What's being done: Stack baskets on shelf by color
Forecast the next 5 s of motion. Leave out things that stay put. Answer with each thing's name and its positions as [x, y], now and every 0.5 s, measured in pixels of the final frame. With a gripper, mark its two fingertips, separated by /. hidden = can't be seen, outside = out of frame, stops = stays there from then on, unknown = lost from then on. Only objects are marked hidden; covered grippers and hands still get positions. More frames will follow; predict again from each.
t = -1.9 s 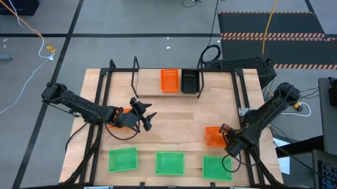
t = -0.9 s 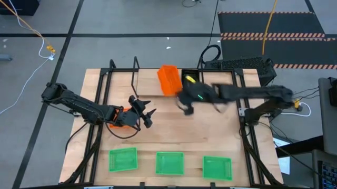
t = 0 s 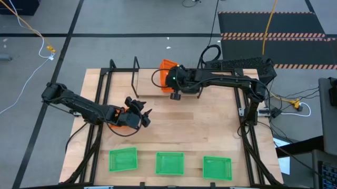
orange basket: [122, 118] [122, 118] [122, 118] [122, 118] [122, 118] [124, 117] [131, 114] [146, 98] [162, 82] [171, 74] [171, 78]
robot's left gripper: [146, 102]/[152, 109] [146, 102]/[152, 109] [143, 104]/[149, 111] [132, 103]/[138, 109] stops
robot's right gripper: [170, 84]/[170, 83] [170, 85]/[170, 82] [176, 104]/[175, 99] [150, 123]/[147, 118] [138, 130]/[134, 125] [133, 126]/[130, 121] [138, 127]/[136, 124] [156, 129]/[156, 129] [164, 91]/[164, 91] [166, 83]/[166, 83] [164, 87]/[164, 86]

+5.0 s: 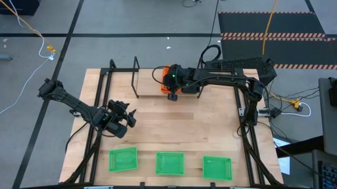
green basket: [123, 160] [123, 160] [123, 160] [123, 160] [123, 160] [123, 160] [123, 160] [123, 160] [123, 160] [126, 155] [139, 121]
robot's left gripper: [130, 104]/[136, 110] [130, 104]/[136, 110] [130, 104]/[136, 109] [130, 104]/[136, 109] [130, 104]/[136, 109] [130, 104]/[137, 110] [139, 124]/[143, 130] [133, 149]/[137, 151] [131, 151]/[138, 154] [141, 155]/[141, 155] [145, 134]/[145, 135]
robot's right gripper: [164, 87]/[164, 86] [166, 86]/[167, 82] [167, 88]/[167, 86] [167, 86]/[167, 86] [170, 86]/[170, 86] [170, 87]/[170, 84] [176, 104]/[176, 101] [194, 116]/[194, 114] stops

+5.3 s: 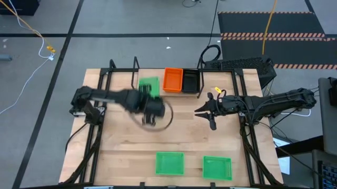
green basket: [149, 89] [146, 72] [150, 78] stops
green basket: [170, 163] [170, 163] [170, 163] [170, 163] [169, 163] [166, 163] [165, 164] [164, 165] [163, 166] [158, 136] [154, 106]
robot's left gripper: [152, 102]/[152, 102] [151, 80]/[151, 80] [152, 87]/[152, 87] [150, 84]/[151, 90] [151, 94]/[153, 101] [148, 102]/[151, 109] [144, 101]/[147, 108] [143, 98]/[148, 104] [143, 105]/[148, 111] [133, 112]/[138, 118] [129, 93]/[134, 99]
robot's right gripper: [195, 114]/[195, 112] [196, 115]/[195, 112] [194, 116]/[194, 113] [193, 124]/[193, 121] [189, 149]/[185, 145] [184, 158]/[179, 156] [182, 160]/[179, 159] [183, 172]/[177, 169] [176, 169]/[173, 167] [169, 137]/[169, 137] [161, 81]/[161, 81]

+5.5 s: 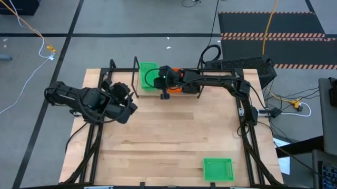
green basket: [219, 169] [219, 169] [219, 169] [219, 169] [218, 169] [219, 169] [217, 158] [193, 128] [169, 97] [150, 73] [151, 75]
robot's left gripper: [128, 86]/[134, 92] [128, 88]/[134, 94] [131, 94]/[137, 100] [157, 114]/[160, 121] [159, 115]/[161, 122] [157, 116]/[160, 122] [155, 115]/[158, 122] [154, 107]/[157, 113] [130, 79]/[136, 84] [125, 69]/[132, 73] [128, 62]/[134, 67]
robot's right gripper: [155, 84]/[155, 84] [155, 83]/[155, 81] [167, 90]/[167, 85] [216, 145]/[214, 140] [234, 161]/[230, 158] [237, 165]/[233, 163] [234, 168]/[230, 166] [195, 151]/[195, 151] [161, 90]/[161, 90] [152, 80]/[152, 80] [153, 81]/[153, 78]

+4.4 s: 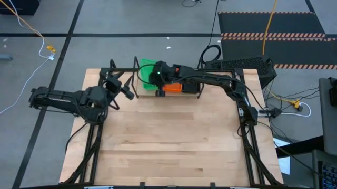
green basket: [150, 72] [151, 75] [152, 77] [152, 77] [152, 79] stops
robot's left gripper: [126, 70]/[132, 75] [127, 63]/[133, 67] [145, 70]/[150, 75] [154, 68]/[157, 74] [154, 78]/[155, 83] [150, 76]/[152, 82] [145, 79]/[147, 84] [133, 90]/[133, 90] [130, 94]/[130, 94] [131, 96]/[131, 96] [132, 99]/[132, 99]
robot's right gripper: [153, 81]/[153, 81] [153, 81]/[153, 79] [162, 75]/[162, 69] [179, 60]/[181, 57] [185, 73]/[186, 71] [184, 81]/[185, 78] [205, 105]/[205, 102] [219, 114]/[219, 114] [215, 118]/[215, 118] [213, 121]/[213, 121] [212, 122]/[212, 122]

